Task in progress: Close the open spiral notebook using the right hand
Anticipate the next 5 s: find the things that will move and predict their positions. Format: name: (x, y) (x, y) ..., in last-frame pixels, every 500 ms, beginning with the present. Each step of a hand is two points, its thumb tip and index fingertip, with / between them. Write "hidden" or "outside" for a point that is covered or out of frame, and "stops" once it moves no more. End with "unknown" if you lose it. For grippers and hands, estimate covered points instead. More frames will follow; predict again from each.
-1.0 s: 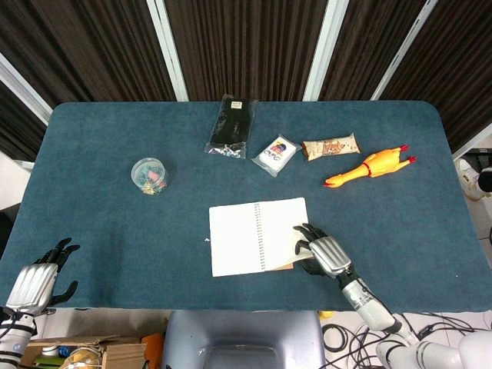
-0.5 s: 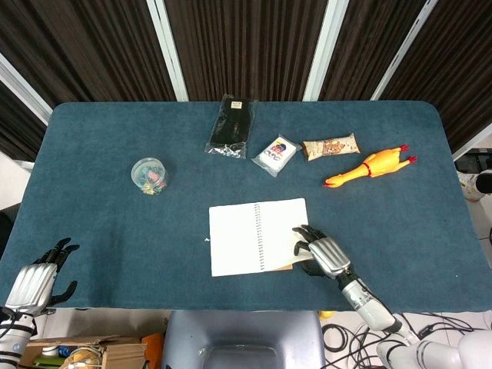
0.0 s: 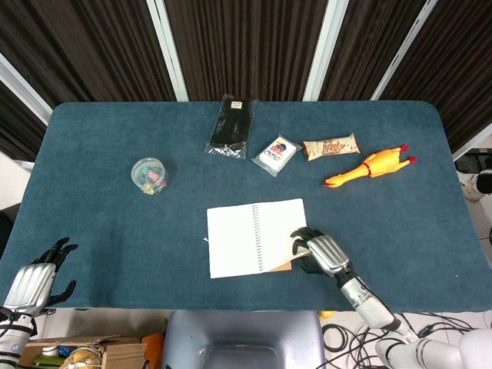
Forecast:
spiral notebook with brown cover: (258, 238) (255, 237) (246, 236) (243, 234) (241, 233) (240, 230) (234, 229) stops
right robot hand: (298, 258)/(294, 254) (284, 244)/(281, 238) (259, 241)/(254, 237) (243, 241)/(237, 236) (228, 243)/(223, 240) (223, 233)/(217, 229) (212, 234)/(204, 219) (218, 239)/(201, 202) (226, 241)/(207, 203) (238, 250)/(220, 218) (249, 250)/(235, 226)

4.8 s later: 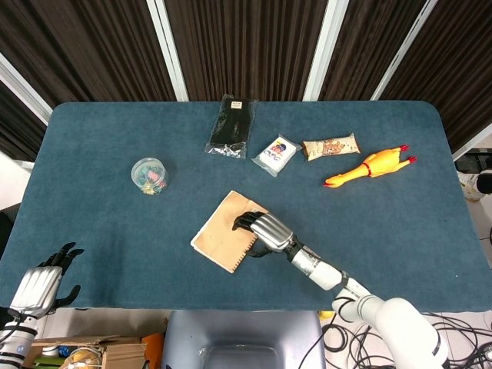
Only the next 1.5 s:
right robot hand: (247, 253)/(233, 229) (251, 245)/(239, 222) (266, 241)/(255, 215) (311, 248)/(298, 213)

